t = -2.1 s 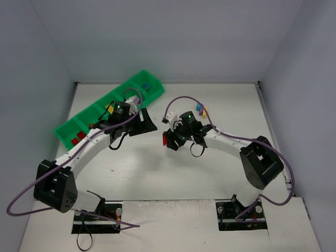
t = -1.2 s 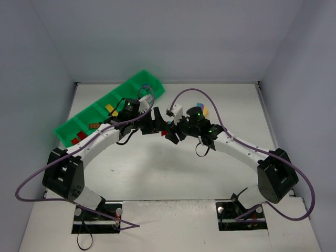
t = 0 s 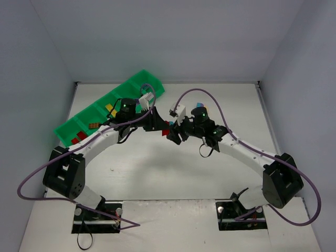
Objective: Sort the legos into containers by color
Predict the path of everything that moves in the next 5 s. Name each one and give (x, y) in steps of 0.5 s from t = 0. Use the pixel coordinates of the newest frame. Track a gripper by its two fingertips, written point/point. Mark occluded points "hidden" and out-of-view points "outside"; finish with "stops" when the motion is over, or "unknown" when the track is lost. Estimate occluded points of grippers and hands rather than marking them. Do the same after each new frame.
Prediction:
red lego brick: (165, 129) (156, 128) (100, 133) (79, 138) hidden (76, 144) stops
robot's left gripper: (167, 127)/(170, 127) (161, 127)/(163, 127) (93, 121)/(97, 119) (76, 137)/(82, 133) (81, 127)/(91, 121) (146, 121)/(156, 119) (167, 127)/(176, 126) (172, 126)/(181, 125) (176, 127)/(179, 127) (176, 126)/(178, 126) (175, 119)/(177, 119)
robot's right gripper: (168, 137)/(172, 130) (173, 138)/(178, 131) (175, 137)/(180, 130) (175, 136)/(180, 129) (175, 137)/(180, 130) (172, 137)/(177, 129) (171, 138)/(175, 130) (171, 138)/(175, 130) (172, 137)/(176, 129) (170, 140)/(179, 127) (174, 137)/(178, 133)

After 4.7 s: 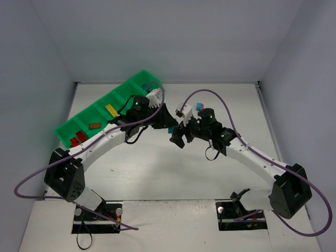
long teal lego brick: (172, 126) (172, 123) (173, 122) (165, 121) (151, 101) (150, 87) (152, 90) stops
brown lego plate: (175, 129) (176, 127) (178, 125) (185, 121) (193, 119) (191, 123) (188, 124) (177, 123) (169, 122) (166, 123) (164, 123)
robot's left gripper: (175, 124)/(177, 123) (175, 119)/(177, 119) (174, 119)/(177, 118) (166, 120)/(169, 120) (150, 94)/(153, 94) (150, 80)/(154, 80) (144, 79)/(155, 78) (121, 70)/(137, 68) (151, 116)/(163, 116) (157, 118)/(168, 116) (158, 121)/(168, 118)
robot's right gripper: (170, 139)/(178, 128) (174, 135)/(178, 132) (175, 132)/(176, 131) (190, 125)/(191, 124) (191, 128)/(193, 128) (189, 132)/(190, 131) (187, 134)/(189, 134) (174, 128)/(175, 127) (169, 130)/(170, 129) (165, 132)/(166, 130) (164, 131)/(165, 130)

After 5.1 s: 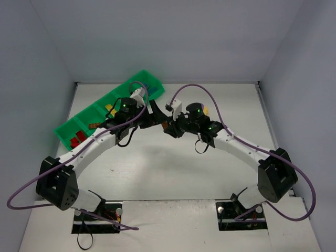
brown lego plate: (164, 123) (156, 122) (114, 115) (96, 124) (95, 129) (96, 129) (96, 129) (96, 129) hidden (96, 129) (96, 129)
small teal lego brick: hidden hidden (198, 107) (198, 107) (198, 107) (198, 106) (198, 106) (195, 112) (174, 120) (172, 116) (174, 115)
purple curved lego brick: (202, 110) (202, 110) hidden hidden hidden hidden (202, 109) (198, 114) (179, 122) (177, 118) (179, 117)
yellow rounded lego brick: (205, 111) (205, 111) hidden hidden (205, 111) (205, 111) hidden hidden (181, 122) (182, 116) (184, 115)
robot's left gripper: (158, 121)/(168, 118) (164, 121)/(167, 120) (119, 114)/(122, 113) (87, 114)/(92, 110) (86, 113)/(97, 106) (106, 115)/(119, 110) (107, 123)/(121, 118) (113, 123)/(126, 119) (138, 121)/(149, 116) (158, 121)/(169, 118) (167, 122)/(177, 119)
robot's right gripper: (164, 131)/(165, 130) (161, 134)/(167, 127) (168, 132)/(179, 123) (189, 122)/(203, 120) (199, 115)/(211, 116) (201, 114)/(210, 115) (203, 115)/(207, 115) (203, 116)/(205, 116) (183, 131)/(184, 131) (182, 124)/(184, 123) (183, 123)/(185, 122)

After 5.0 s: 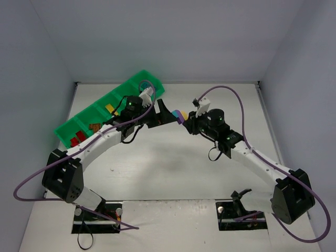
small teal lego brick: (174, 115) (173, 117) (173, 117) (173, 117) (173, 124) (163, 121) hidden hidden (151, 93) hidden hidden
purple curved lego brick: (179, 117) (178, 119) (178, 119) (179, 119) (182, 117) (185, 118) (185, 120) (185, 121) (185, 122) (185, 118) (185, 118)
yellow rounded lego brick: (184, 115) (183, 117) (183, 117) (183, 117) (188, 115) (190, 116) (191, 118) (191, 120) (191, 121) (191, 117) (191, 117)
robot's left gripper: (167, 122)/(177, 119) (169, 116)/(177, 114) (173, 116)/(178, 115) (175, 117)/(177, 116) (175, 124)/(177, 123) (160, 115)/(163, 115) (147, 80)/(150, 80) (144, 79)/(152, 79) (140, 86)/(153, 85) (167, 107)/(178, 107) (178, 115)/(188, 116)
robot's right gripper: (183, 123)/(185, 122) (183, 124)/(184, 123) (183, 124)/(184, 123) (183, 124)/(185, 123) (188, 122)/(190, 122) (190, 123)/(192, 123) (191, 126)/(192, 125) (190, 128)/(192, 127) (191, 129)/(192, 128) (191, 124)/(192, 124) (189, 125)/(191, 124)

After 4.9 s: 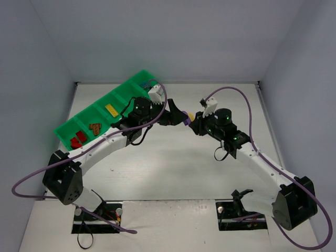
purple curved lego brick: (185, 118) (185, 117) (184, 119) (170, 117) (156, 113) hidden (127, 96) stops
yellow rounded lego brick: (191, 117) (191, 116) (190, 117) (190, 118) (190, 117) (187, 118) (173, 116) (145, 110) (121, 112) (117, 115) (116, 118)
robot's left gripper: (177, 115)/(187, 116) (181, 118)/(190, 118) (187, 117)/(190, 116) (178, 128)/(180, 127) (138, 92)/(141, 91) (129, 94)/(138, 93) (119, 85)/(132, 82) (98, 110)/(114, 107) (89, 136)/(105, 130) (87, 143)/(103, 137) (87, 145)/(103, 139)
robot's right gripper: (190, 125)/(191, 124) (189, 124)/(191, 123) (189, 124)/(191, 123) (191, 122)/(192, 122) (190, 123)/(192, 122) (188, 124)/(190, 124) (179, 123)/(181, 122) (146, 115)/(148, 113) (123, 115)/(124, 114) (112, 115)/(118, 109) (120, 116)/(129, 108)

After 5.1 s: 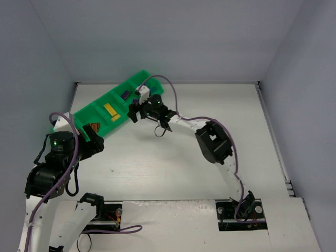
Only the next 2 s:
robot's left gripper: (87, 145)/(103, 139) (83, 143)/(100, 137) (80, 149)/(96, 144) (83, 152)/(99, 147) (85, 154)/(100, 149)
robot's right gripper: (128, 113)/(139, 105) (194, 82)/(212, 82) (224, 113)/(244, 116) (228, 120)/(248, 123) (227, 120)/(247, 123)

